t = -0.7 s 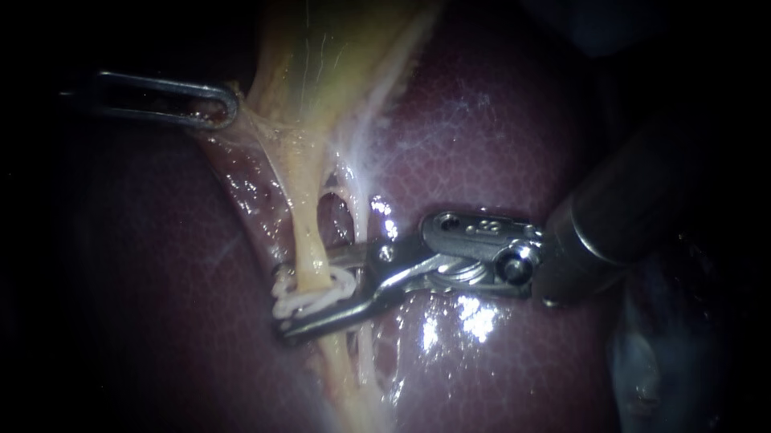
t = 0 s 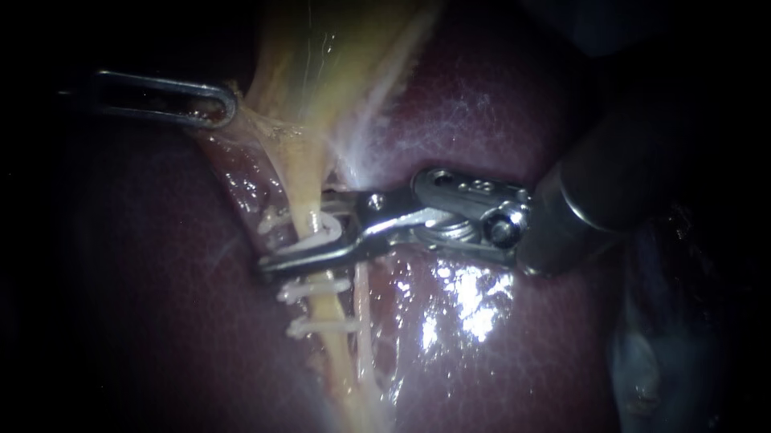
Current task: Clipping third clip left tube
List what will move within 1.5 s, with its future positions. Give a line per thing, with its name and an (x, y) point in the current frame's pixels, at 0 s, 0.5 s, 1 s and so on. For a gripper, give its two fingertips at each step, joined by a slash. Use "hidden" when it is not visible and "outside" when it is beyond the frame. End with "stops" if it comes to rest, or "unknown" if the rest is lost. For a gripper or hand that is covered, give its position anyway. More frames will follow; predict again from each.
white plastic clip: (302, 233) (296, 208) stops
right gripper: (261, 268)/(264, 219) (252, 239)/(257, 191) (249, 227)/(255, 196) (247, 218)/(253, 200)

